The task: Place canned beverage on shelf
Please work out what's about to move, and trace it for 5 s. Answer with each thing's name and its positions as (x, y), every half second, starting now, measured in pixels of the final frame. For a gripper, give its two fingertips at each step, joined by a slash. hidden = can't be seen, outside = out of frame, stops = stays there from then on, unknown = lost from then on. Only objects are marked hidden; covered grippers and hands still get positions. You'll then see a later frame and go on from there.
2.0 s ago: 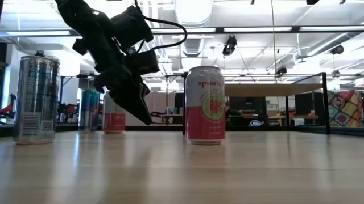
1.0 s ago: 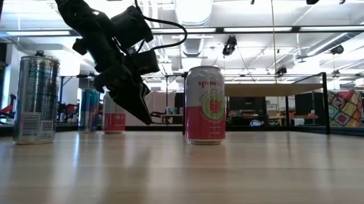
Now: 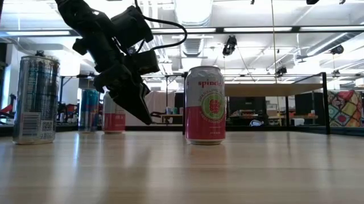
robot's left gripper: (148, 124)/(148, 124) (173, 103)/(173, 103) (183, 52)/(183, 52) outside outside (127, 0)/outside (146, 18)/(148, 5) (142, 16)/(145, 5) (134, 38)/(139, 28) stops
robot's right gripper: outside outside (225, 15)/(226, 16) (219, 2)/(219, 4) outside outside (227, 21)/(233, 38) (267, 18)/(275, 31) outside outside outside

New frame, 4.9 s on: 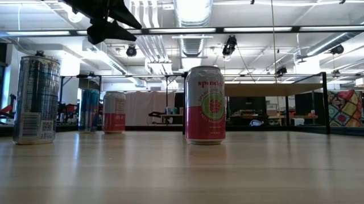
slim silver energy drink can: hidden hidden hidden hidden (347, 14) (234, 28) (218, 34) (218, 47) (223, 56) (222, 56) (217, 51)
robot's left gripper: (136, 39)/(141, 29) (136, 39)/(140, 29) (136, 39)/(140, 30) (135, 40)/(140, 31) (136, 38)/(140, 27) (135, 36)/(138, 24) (134, 38)/(137, 27) (133, 40)/(138, 31) (133, 40)/(138, 31) (147, 31)/(152, 23) (181, 37)/(187, 29)
robot's right gripper: outside outside outside outside outside outside/(246, 16) (213, 9)/(224, 23) (220, 36)/(229, 44) (225, 44)/(233, 50) (224, 42)/(229, 49) (220, 36)/(224, 43)

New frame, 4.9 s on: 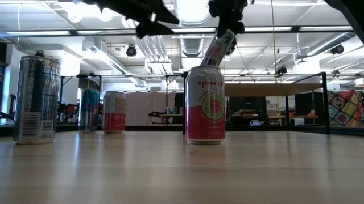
slim silver energy drink can: (217, 51) (217, 50) (218, 47) (218, 45) (216, 43) (204, 35) (193, 27) (195, 35) (201, 47) (204, 57) (204, 64)
robot's left gripper: (174, 33)/(180, 24) (203, 45)/(206, 35) (215, 49)/(213, 37) (221, 45)/(219, 34) (222, 40)/(221, 33) (218, 39)/(216, 31) (201, 25)/(199, 16) (179, 21)/(178, 12) (201, 43)/(201, 35) (204, 58)/(205, 52) (204, 66)/(205, 62)
robot's right gripper: (221, 37)/(225, 44) (221, 36)/(224, 43) (222, 34)/(225, 41) (221, 30)/(223, 38) (220, 29)/(224, 37) (230, 5)/(240, 13) (233, 5)/(243, 13) (212, 9)/(222, 19) (209, 6)/(219, 18) (214, 8)/(225, 19) (214, 9)/(225, 20)

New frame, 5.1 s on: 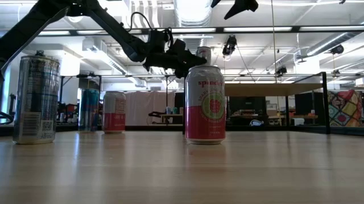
robot's left gripper: (204, 67)/(205, 62) (202, 70)/(204, 63) (203, 66)/(204, 56) (196, 63)/(197, 54) (196, 58)/(196, 48) (189, 41)/(190, 31) (180, 21)/(180, 7) (161, 25)/(164, 11) (138, 29)/(147, 14) (136, 36)/(147, 21) (107, 30)/(115, 11)
robot's right gripper: (214, 10)/(225, 20) (213, 12)/(224, 22) (213, 12)/(225, 22) (214, 12)/(225, 22) (214, 15)/(225, 25) (214, 16)/(224, 25) (196, 6)/(204, 18) (198, 16)/(205, 27) (210, 24)/(215, 32) (212, 33)/(213, 34) (198, 20)/(198, 20)

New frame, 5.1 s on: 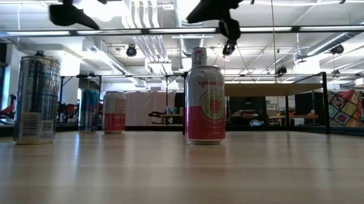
slim silver energy drink can: hidden hidden hidden hidden hidden hidden (90, 23) (132, 27) (175, 34) (195, 45) (200, 57)
blue and silver can with barcode: (37, 100) (37, 100) (37, 100) (37, 100) (38, 100) (45, 101) (52, 102) stops
robot's left gripper: (96, 27)/(103, 5) outside outside outside outside outside outside (134, 5)/outside (183, 13)/(188, 4) (188, 40)/(196, 33) (193, 51)/(200, 45)
robot's right gripper: (189, 18)/(190, 18) outside outside outside outside outside outside outside outside outside outside

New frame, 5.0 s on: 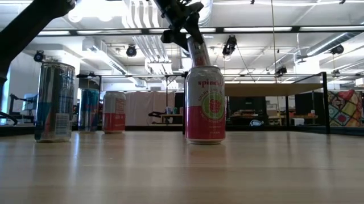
robot's left gripper: (192, 51)/(200, 45) (192, 50)/(199, 43) (191, 48)/(198, 41) (190, 48)/(197, 41) (188, 48)/(195, 41) (189, 47)/(196, 40) (187, 31)/(196, 18) outside outside (145, 2)/outside outside
robot's right gripper: outside (273, 0)/(273, 0) (235, 15)/(239, 21) (208, 42)/(213, 49) (193, 54)/(201, 60) (194, 53)/(200, 58) (200, 56)/(208, 60) (202, 58)/(209, 63) (197, 63)/(204, 67) (199, 64)/(206, 68) (199, 66)/(207, 71)

